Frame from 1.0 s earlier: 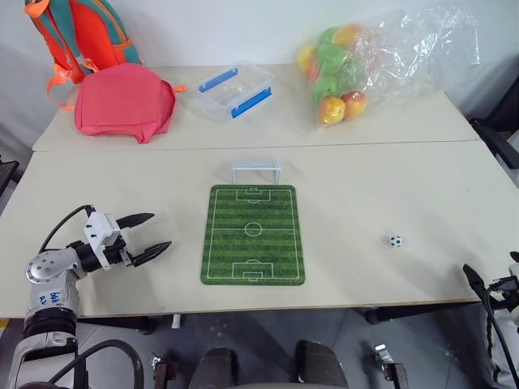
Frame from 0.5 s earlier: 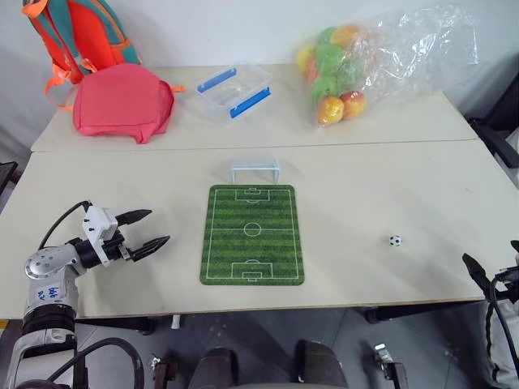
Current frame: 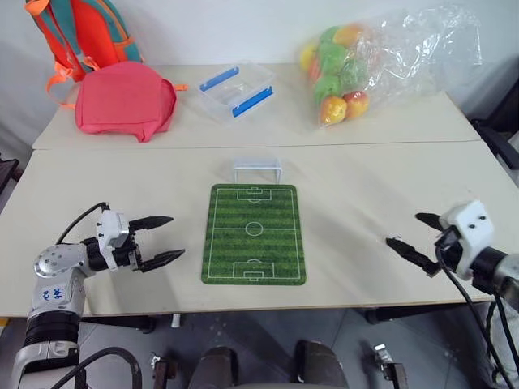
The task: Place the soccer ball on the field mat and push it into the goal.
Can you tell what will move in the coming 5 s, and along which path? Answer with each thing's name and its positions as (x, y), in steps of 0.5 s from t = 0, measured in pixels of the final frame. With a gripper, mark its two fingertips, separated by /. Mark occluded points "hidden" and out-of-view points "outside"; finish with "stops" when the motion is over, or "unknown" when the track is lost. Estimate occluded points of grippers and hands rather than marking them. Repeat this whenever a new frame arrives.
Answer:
small black and white soccer ball: (396, 241) (374, 224) (352, 208) (294, 219) (265, 248) (249, 267) (247, 270) (247, 270) (247, 267) (256, 229) (265, 191)
left gripper: (174, 219)/(185, 250) (175, 218)/(186, 252) (177, 218)/(187, 253) (177, 223)/(186, 259) (170, 237)/(179, 275) (165, 243)/(175, 282) (170, 233)/(180, 272) (171, 241)/(178, 282) (160, 233)/(170, 271) (158, 219)/(172, 254) (156, 206)/(174, 237)
right gripper: (386, 240)/(415, 216) (364, 226)/(384, 206) (342, 212)/(353, 196) (286, 226)/(289, 211) (259, 255)/(260, 241) (243, 276)/(242, 259) (242, 280)/(238, 254) (242, 289)/(241, 284) (238, 284)/(238, 279) (279, 266)/(279, 260) (319, 248)/(320, 242)

